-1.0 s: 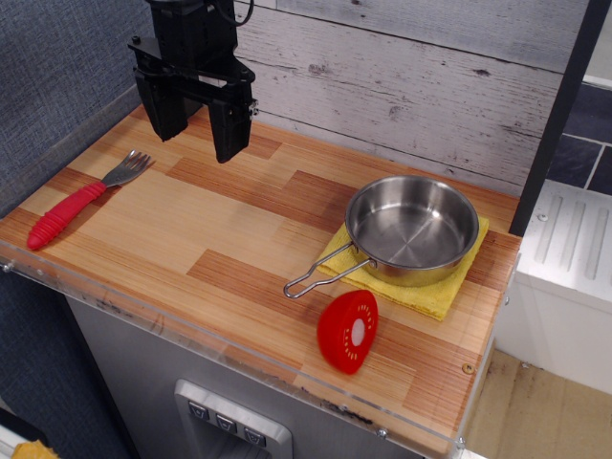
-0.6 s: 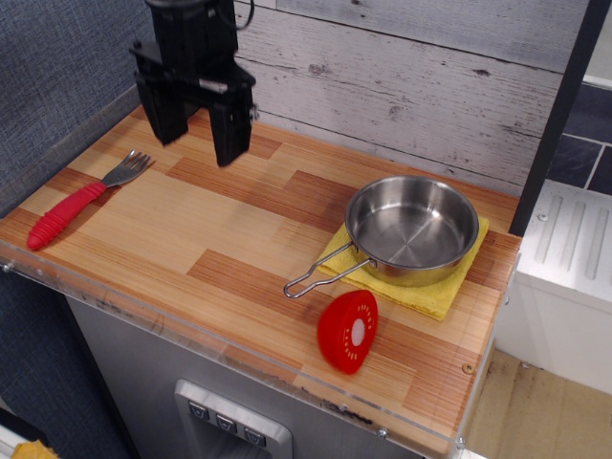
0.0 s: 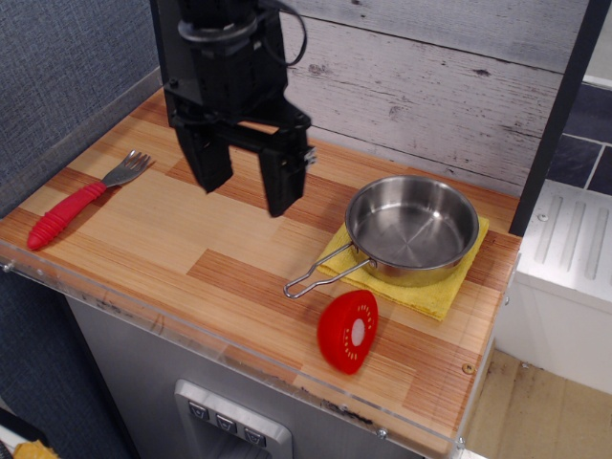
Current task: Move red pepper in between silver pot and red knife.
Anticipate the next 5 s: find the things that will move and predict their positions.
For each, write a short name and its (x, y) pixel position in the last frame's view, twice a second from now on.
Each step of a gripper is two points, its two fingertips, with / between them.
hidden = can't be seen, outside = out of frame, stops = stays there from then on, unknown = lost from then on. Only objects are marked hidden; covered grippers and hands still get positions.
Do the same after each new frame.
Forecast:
red toy tomato half: (348, 331) (348, 331) (348, 331) (348, 331) (355, 338) (338, 248) (305, 98) (251, 124) (221, 174) (235, 194) (241, 194)
black robot gripper: (216, 188)/(280, 213) (241, 257)/(308, 288) (267, 325)/(337, 363) (294, 333)/(364, 369) (324, 343)/(377, 370) (306, 257)/(348, 277) (269, 108)/(306, 124) (218, 133)/(253, 149) (190, 182)/(224, 197) (204, 201)/(238, 218) (209, 202)/(250, 222)

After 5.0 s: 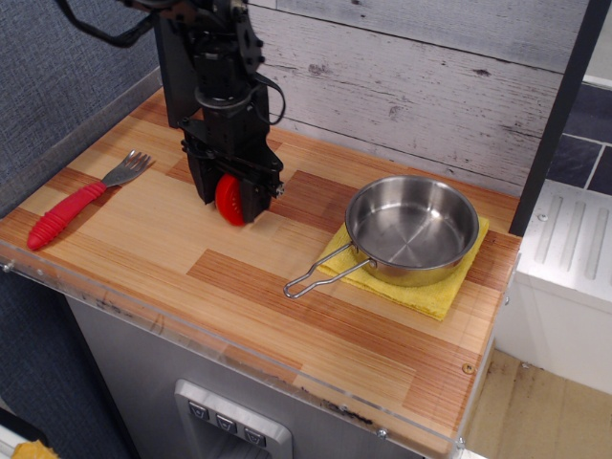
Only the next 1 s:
black robot gripper: (209, 202)/(250, 222) (190, 173)/(242, 200) (153, 131)/(210, 160)

